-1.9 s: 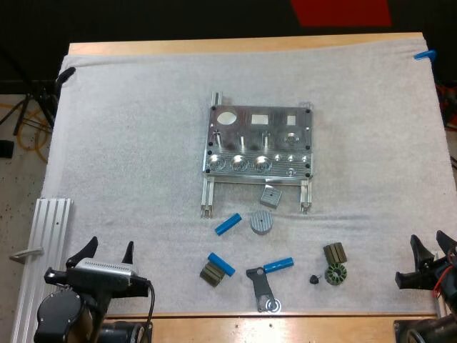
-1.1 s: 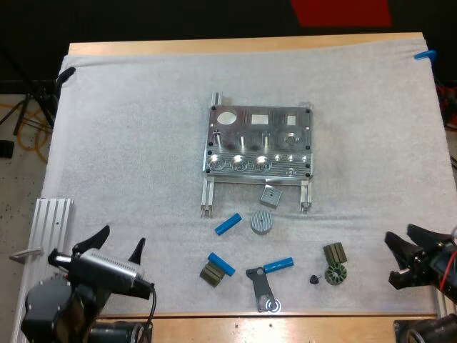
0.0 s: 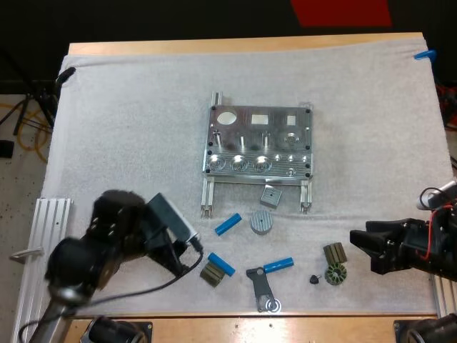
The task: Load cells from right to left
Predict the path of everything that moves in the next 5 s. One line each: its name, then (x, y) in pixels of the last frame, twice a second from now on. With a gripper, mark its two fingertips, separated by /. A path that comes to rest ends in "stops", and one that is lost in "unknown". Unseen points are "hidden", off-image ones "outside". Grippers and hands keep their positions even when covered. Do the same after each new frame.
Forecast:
blue cylindrical battery cell: (228, 224) (228, 224) (228, 224) (228, 224) (228, 224) (229, 224) (228, 225) (234, 226) (242, 236) (248, 240) (248, 241)
robot's left gripper: (174, 213)/(197, 233) (196, 200)/(216, 218) (208, 196)/(227, 214) (218, 212)/(235, 231) (223, 213)/(240, 231) (228, 219)/(234, 225) (225, 221)/(231, 227) (232, 217)/(237, 226) (239, 229)/(243, 239) (246, 237)/(249, 247) (246, 237)/(249, 247)
robot's right gripper: (352, 237)/(367, 221) (352, 237)/(367, 221) (352, 237)/(368, 221) (352, 236)/(368, 221) (352, 232)/(368, 216) (353, 230)/(369, 215) (356, 226)/(373, 212) (348, 231)/(363, 218) (324, 238)/(333, 228) (283, 243)/(293, 231) (262, 238)/(273, 231)

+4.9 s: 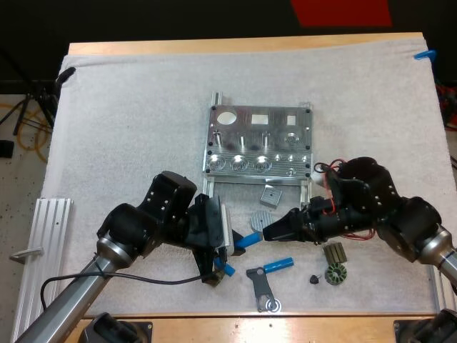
blue cylindrical battery cell: (248, 241) (248, 242) (249, 242) (249, 243) (248, 244) (247, 245) (254, 231) (268, 216) (292, 202) (307, 181) hidden
robot's left gripper: (246, 237)/(249, 247) (247, 238)/(250, 248) (249, 240)/(251, 250) (249, 240)/(251, 250) (249, 240)/(251, 250) (245, 230)/(252, 259) (229, 218)/(241, 248) (200, 196)/(224, 222) (167, 182)/(202, 197) (160, 183)/(195, 197) (158, 182)/(194, 196)
robot's right gripper: (266, 236)/(277, 228) (253, 242)/(264, 236) (248, 238)/(259, 232) (251, 237)/(257, 234) (252, 237)/(256, 234) (252, 237)/(256, 234) (260, 223)/(264, 219) (272, 210)/(277, 204) (296, 199)/(302, 191) (312, 178)/(318, 168) (302, 161)/(307, 151)

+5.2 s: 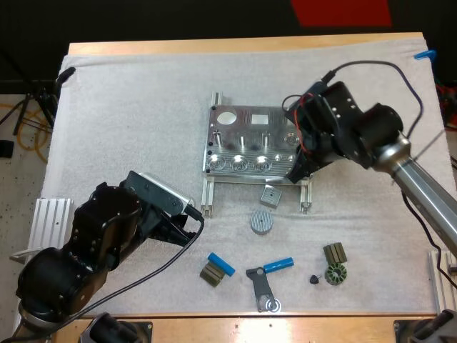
robot's right gripper: (302, 151)/(306, 141) (311, 145)/(316, 136) (306, 150)/(311, 141) (304, 150)/(308, 141) (305, 152)/(310, 143) (304, 152)/(309, 144) (298, 155)/(310, 136) (302, 139)/(316, 119) (311, 145)/(325, 124) stops

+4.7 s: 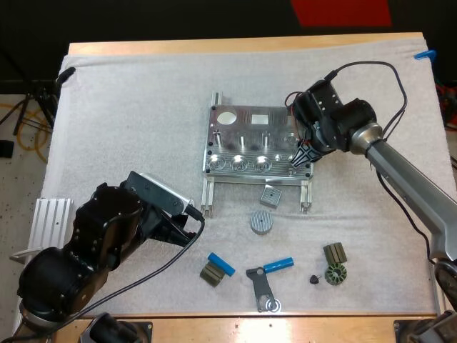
robot's left gripper: (158, 183)/(194, 197) (158, 182)/(194, 197) (158, 180)/(193, 200) (159, 181)/(187, 212) (172, 193)/(186, 227) (199, 206)/(201, 240) (211, 219)/(206, 251) (225, 215)/(219, 246) (225, 223)/(219, 253) (231, 228)/(223, 258) (227, 233)/(221, 257)
robot's right gripper: (312, 148)/(324, 127) (311, 145)/(326, 125) (315, 156)/(332, 136) (314, 169)/(331, 148) (305, 205)/(319, 183) (281, 238)/(289, 212) stops

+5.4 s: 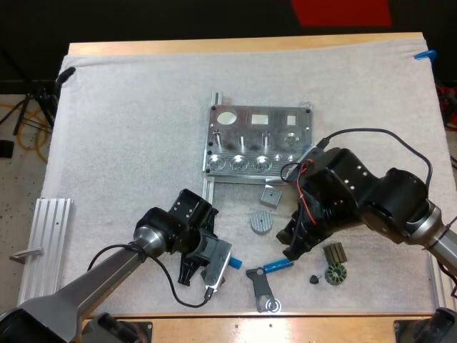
blue cylindrical battery cell: (228, 260) (233, 246) (236, 234) (235, 234) (236, 235) (237, 234) (237, 233) (237, 231) (245, 230) (262, 220) (278, 206)
robot's left gripper: (224, 242)/(222, 251) (225, 234)/(226, 243) (226, 225)/(229, 234) (223, 225)/(226, 236) (226, 229)/(229, 240) (228, 225)/(230, 236) (228, 225)/(230, 236) (228, 225)/(231, 236) (227, 221)/(238, 247) (209, 197)/(227, 220) (192, 200)/(216, 216)
robot's right gripper: (281, 237)/(291, 212) (283, 236)/(294, 213) (262, 239)/(275, 219) (250, 235)/(262, 221) (246, 232)/(258, 220) (242, 230)/(254, 220) (240, 237)/(247, 230) (240, 232)/(246, 227) (245, 228)/(250, 221) (274, 221)/(279, 211) (294, 206)/(298, 195)

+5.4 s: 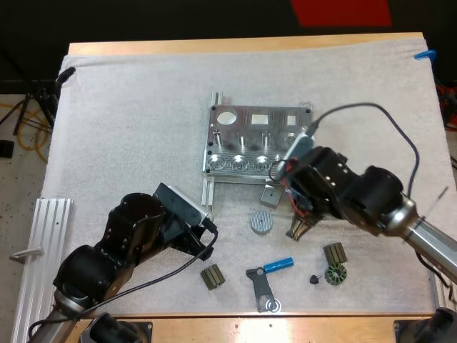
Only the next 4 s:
robot's right gripper: (297, 197)/(301, 186) (300, 156)/(304, 146) (296, 150)/(298, 140) (296, 151)/(297, 141) (295, 155)/(296, 145) (297, 155)/(297, 145) (297, 155)/(298, 145) (296, 154)/(297, 143) (292, 149)/(294, 132)

